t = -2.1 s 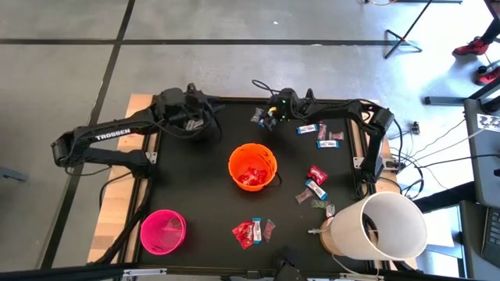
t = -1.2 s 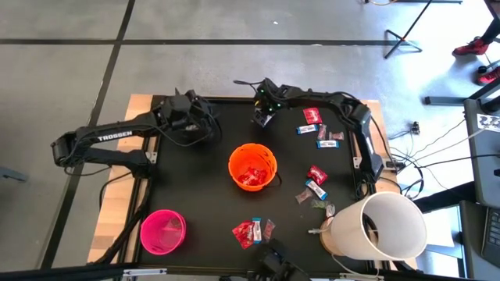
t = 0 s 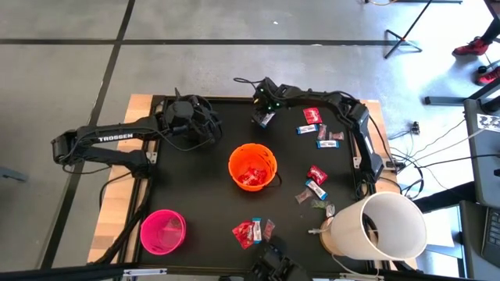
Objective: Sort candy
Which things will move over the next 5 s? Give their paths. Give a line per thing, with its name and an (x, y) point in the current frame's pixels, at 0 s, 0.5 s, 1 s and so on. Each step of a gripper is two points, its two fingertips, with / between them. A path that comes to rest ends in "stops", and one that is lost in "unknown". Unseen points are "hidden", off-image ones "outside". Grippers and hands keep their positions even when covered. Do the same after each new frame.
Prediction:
clear grey candy packet: (257, 116) hidden (260, 112) (250, 110) (229, 132) (223, 158) (223, 165) (217, 173) (178, 212) hidden hidden
left gripper: (221, 124)/(218, 114) (221, 124)/(218, 114) (222, 125)/(219, 115) (223, 131)/(221, 120) (223, 147)/(225, 132) (227, 165)/(229, 148) (223, 166)/(224, 162) (217, 171)/(217, 168) (176, 209)/(179, 208) (170, 222)/(173, 220) (166, 227)/(174, 223)
right gripper: (252, 119)/(262, 125) (256, 121)/(260, 123) (258, 115)/(261, 117) (250, 110)/(253, 113) (230, 130)/(232, 134) (224, 155)/(226, 158) (223, 160)/(225, 163) (231, 152)/(237, 165) stops

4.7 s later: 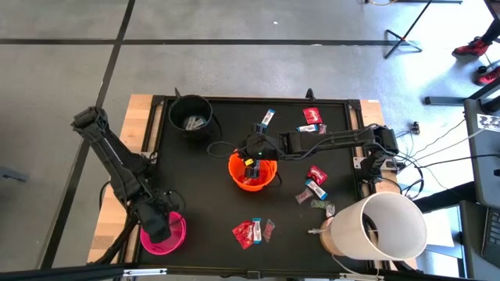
pink bucket: (163, 232) (163, 232) (166, 225) (168, 218) stops
left gripper: (167, 227)/(171, 225) (166, 227)/(176, 222) (168, 226)/(179, 220) (170, 225)/(183, 217) (181, 207)/(191, 197) (193, 187)/(200, 173) (200, 165)/(202, 154) (207, 149)/(205, 139) (211, 141)/(208, 132) (212, 139)/(210, 130) (212, 135)/(211, 130)
right gripper: (235, 151)/(241, 165) (235, 151)/(241, 165) (239, 146)/(245, 159) (243, 140)/(249, 154) (253, 128)/(259, 141) (262, 119)/(269, 130) (270, 113)/(278, 126) (278, 108)/(285, 121) (281, 108)/(288, 120) (275, 112)/(284, 122) (267, 115)/(278, 124)

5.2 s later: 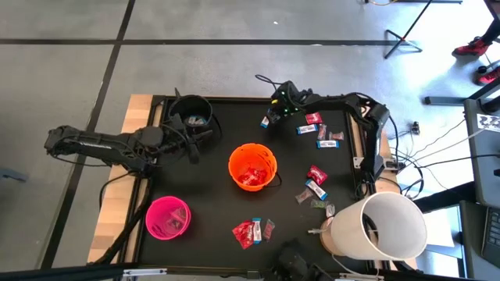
blue and white candy bar: (267, 119) (269, 121) (270, 121) (265, 114) (249, 111) (236, 117) (232, 119) (231, 119) (230, 119) (230, 118) (228, 116)
left gripper: (212, 133)/(212, 130) (212, 132)/(212, 130) (213, 133)/(212, 131) (213, 133)/(212, 131) (217, 135)/(215, 128) (223, 129)/(217, 119) (229, 128)/(224, 117) (229, 128)/(225, 119) (226, 126)/(224, 122) stops
right gripper: (265, 116)/(276, 125) (268, 119)/(274, 123) (269, 118)/(273, 121) (267, 111)/(270, 114) (253, 105)/(255, 108) (241, 109)/(242, 112) (236, 112)/(237, 115) (235, 112)/(236, 116) (234, 112)/(235, 116) (241, 106)/(241, 114) (248, 100)/(247, 112)

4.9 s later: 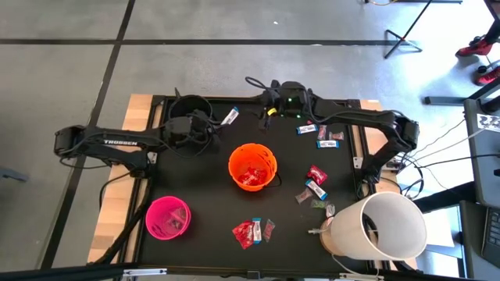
blue and white candy bar: (230, 117) (214, 111) (198, 112) (196, 121) (197, 123) (197, 123) hidden hidden hidden hidden hidden
left gripper: (225, 125)/(223, 122) (210, 120)/(208, 117) (198, 120)/(194, 116) (198, 123)/(190, 112) (205, 118)/(199, 108) (208, 123)/(204, 113) (216, 127)/(214, 117) (223, 132)/(222, 122) (225, 135)/(224, 126) stops
right gripper: (248, 100)/(247, 112) (250, 100)/(249, 112) (251, 100)/(250, 112) (258, 105)/(258, 117) (266, 114)/(269, 126) (281, 121)/(284, 134) (294, 121)/(296, 134) (300, 115)/(302, 128) (302, 111)/(304, 125) stops

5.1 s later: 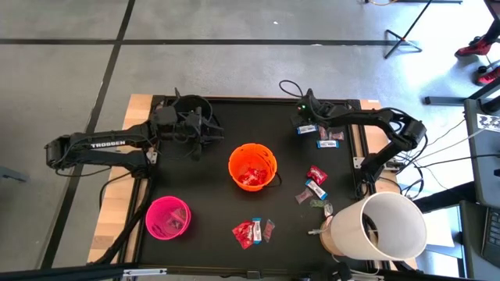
red candy packet: hidden hidden hidden (301, 110) (274, 129) (259, 146) (256, 158) (254, 171) stops
right gripper: (298, 112)/(302, 123) (302, 114)/(305, 119) (304, 115)/(305, 118) (301, 111)/(303, 115) (276, 130)/(277, 133) (270, 137)/(271, 143) (282, 134)/(283, 144) (293, 132)/(295, 144) (295, 130)/(297, 143) stops

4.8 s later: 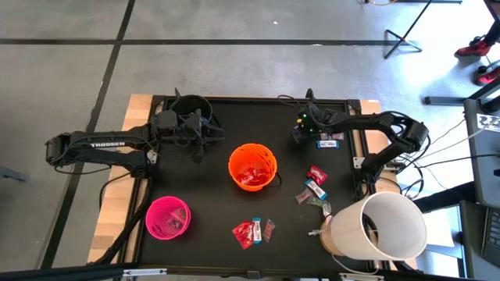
blue and white candy bar: hidden hidden (300, 130) (300, 130) (298, 130) (290, 128) (272, 128) (261, 140) (261, 148) stops
left gripper: (226, 139)/(225, 130) (226, 139)/(225, 130) (226, 139)/(225, 130) (226, 140)/(225, 131) (226, 141)/(225, 132) (226, 141)/(225, 132) (226, 143)/(227, 132) (236, 148)/(238, 133) (254, 153)/(253, 136) (262, 158)/(260, 144) (262, 155)/(261, 150)
right gripper: (294, 128)/(298, 139) (293, 127)/(297, 139) (293, 126)/(297, 138) (294, 127)/(297, 137) (296, 129)/(297, 134) (289, 128)/(290, 131) (273, 130)/(274, 133) (263, 142)/(263, 145) (262, 149)/(262, 152) stops

